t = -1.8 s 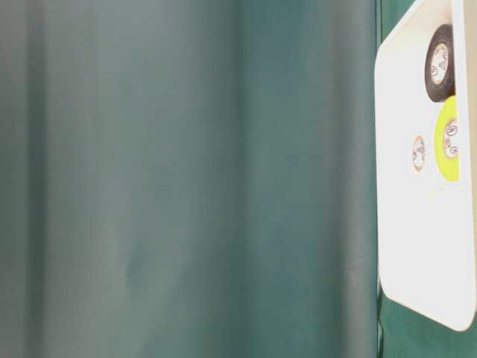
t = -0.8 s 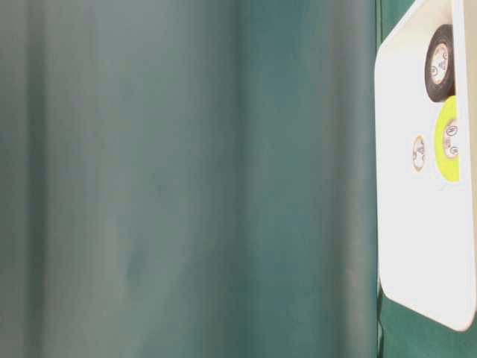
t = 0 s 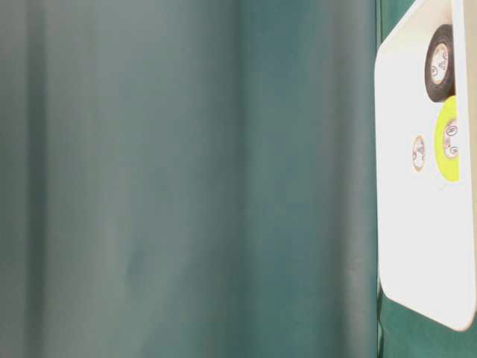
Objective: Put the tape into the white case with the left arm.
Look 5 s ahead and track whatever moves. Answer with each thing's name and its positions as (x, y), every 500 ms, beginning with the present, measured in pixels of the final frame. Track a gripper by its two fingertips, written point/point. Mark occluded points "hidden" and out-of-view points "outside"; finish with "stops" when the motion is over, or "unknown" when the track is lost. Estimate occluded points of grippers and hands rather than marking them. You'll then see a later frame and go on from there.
red tape roll: hidden hidden hidden hidden (414, 356) (408, 308) (402, 260) (401, 242) (417, 241) (427, 241) (427, 241)
black and teal gripper: outside outside outside outside (406, 352)/(412, 357) (402, 305)/(407, 309) (397, 257)/(402, 260) (397, 239)/(402, 241) (399, 238)/(407, 239) (388, 266)/(399, 268) (368, 314)/(380, 318)

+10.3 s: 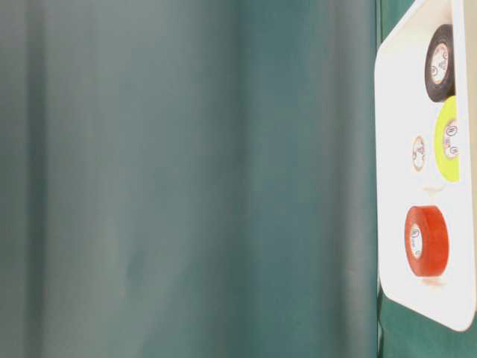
teal tape roll: hidden hidden hidden hidden (424, 308) (426, 273) (428, 238) (436, 233) (444, 234) (451, 235) (451, 235)
black and teal gripper: outside outside outside outside (409, 285)/(418, 305) (409, 255)/(420, 269) (409, 226)/(422, 234) (391, 261)/(404, 269) (368, 309)/(383, 319) (351, 346)/(367, 357) outside

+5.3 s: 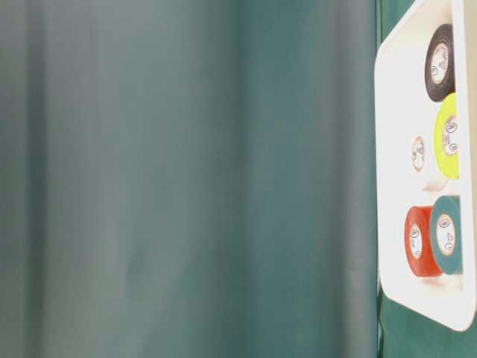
blue tape roll: hidden hidden hidden hidden hidden hidden hidden hidden hidden (476, 209) (436, 178)
black and teal gripper: outside outside outside outside (476, 298)/(476, 357) (476, 255)/(476, 326) (476, 228)/(476, 295) (476, 220)/(476, 280) (476, 229)/(476, 265) (476, 223)/(476, 246) (444, 186)/(475, 196)

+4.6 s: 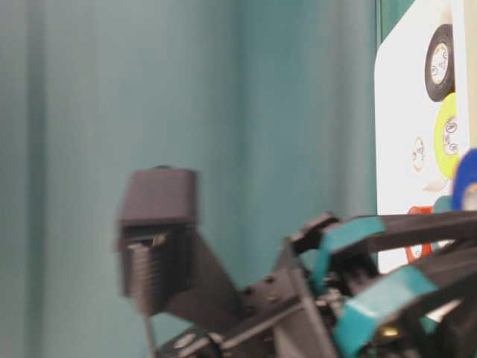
blue tape roll: (476, 209) (429, 168) (397, 121) (386, 105) (394, 96) (413, 95) stops
black and teal gripper: (476, 221)/(476, 242) (437, 175)/(467, 183) (402, 121)/(427, 122) (391, 105)/(412, 100) (390, 99)/(413, 93) (394, 116)/(423, 112) (388, 164)/(424, 167) (389, 219)/(427, 235) (390, 275)/(430, 303) (388, 312)/(428, 348) outside

